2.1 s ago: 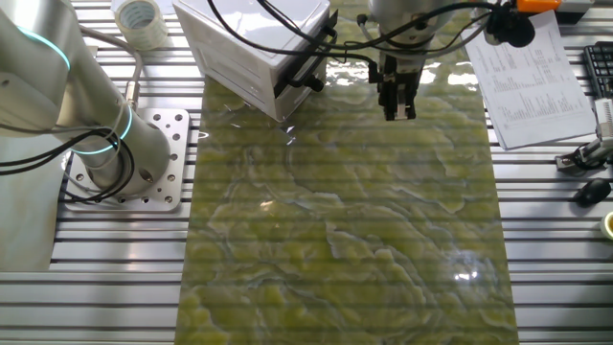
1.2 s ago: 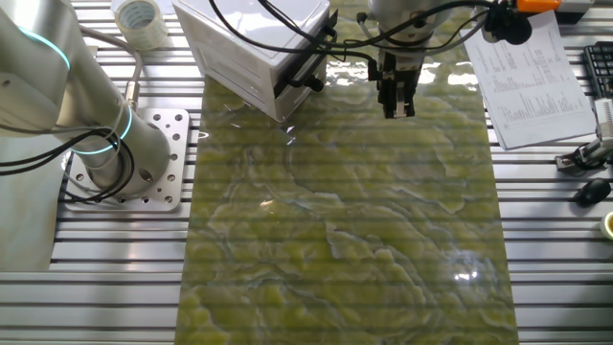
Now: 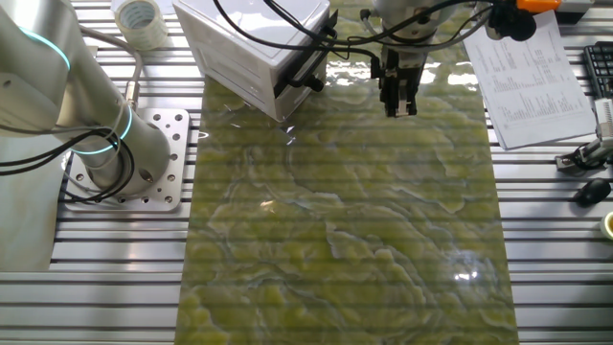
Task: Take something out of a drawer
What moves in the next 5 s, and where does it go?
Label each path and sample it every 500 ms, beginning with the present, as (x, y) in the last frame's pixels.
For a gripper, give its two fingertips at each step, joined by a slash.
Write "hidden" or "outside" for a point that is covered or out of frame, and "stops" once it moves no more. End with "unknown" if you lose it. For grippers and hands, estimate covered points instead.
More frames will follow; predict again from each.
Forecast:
gripper: (391, 112)/(391, 112) (391, 112)/(391, 112) (391, 112)/(391, 112) (391, 112)/(391, 112) (391, 112)/(391, 112) (391, 112)/(391, 112) (390, 112)/(390, 112) (390, 112)/(390, 112) (391, 112)/(391, 112) (389, 112)/(389, 112) (385, 101)/(385, 101)

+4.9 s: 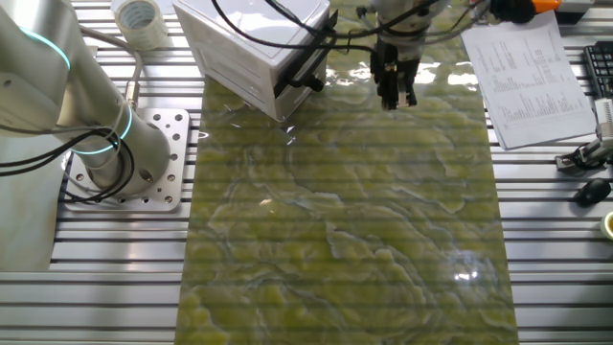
gripper: (386, 103)/(386, 103) (374, 92)/(377, 98) (360, 80)/(365, 89) (363, 84)/(364, 86) (363, 85)/(363, 85) (361, 85)/(361, 85) (361, 85)/(361, 85) (361, 85)/(361, 85) (362, 85)/(362, 85) (345, 70)/(346, 72) (327, 62)/(334, 70)

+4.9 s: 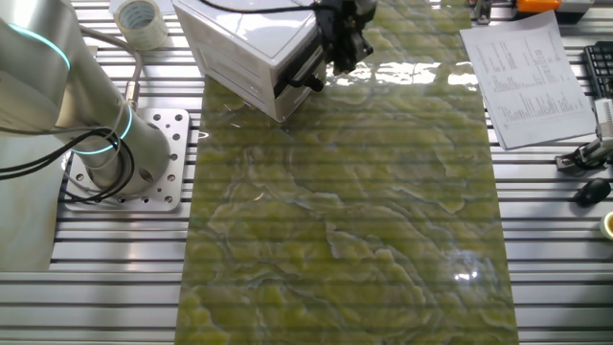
gripper: (330, 61)/(336, 70) (325, 61)/(332, 69) (323, 62)/(330, 70) (323, 61)/(330, 69) (322, 61)/(329, 69) (311, 49)/(324, 62) (312, 54)/(327, 69) (314, 60)/(325, 70) (310, 60)/(325, 74) (317, 64)/(324, 72) (319, 68)/(326, 76)

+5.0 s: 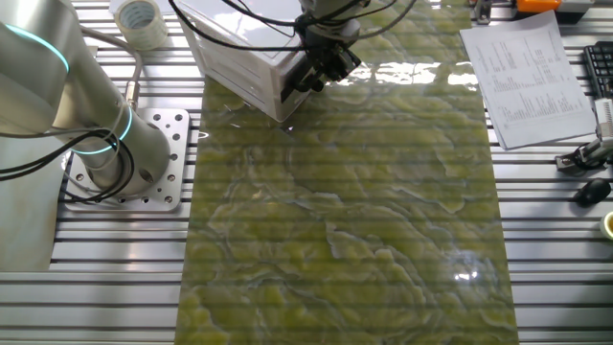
white drawer with black handle: (269, 40) (277, 44) (283, 48) (285, 49) stops
gripper: (319, 68)/(326, 75) (326, 75)/(333, 82) (334, 83)/(342, 90) (339, 85)/(351, 96) (341, 82)/(356, 97) (344, 83)/(356, 95) (334, 67)/(339, 72) (327, 57)/(331, 61) (324, 51)/(339, 66) stops

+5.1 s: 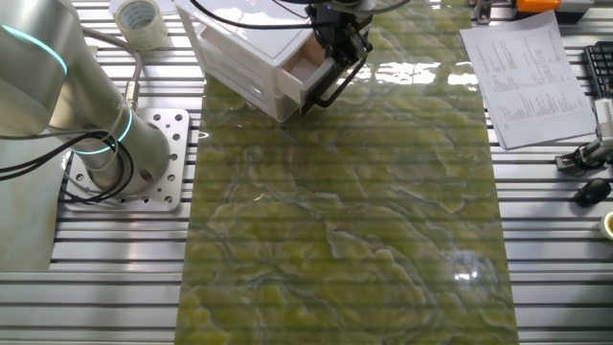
white drawer with black handle: (289, 49) (290, 49) (291, 50) (295, 54) (299, 58) (301, 59) (303, 61) (305, 64) (306, 66) (307, 67) (310, 70)
gripper: (328, 56)/(335, 63) (328, 57)/(334, 64) (329, 60)/(334, 66) (335, 65)/(340, 70) (339, 68)/(345, 73) (341, 72)/(346, 77) (344, 75)/(349, 80) (346, 78)/(351, 83) (348, 79)/(353, 84) (348, 82)/(354, 87) (352, 86)/(358, 91)

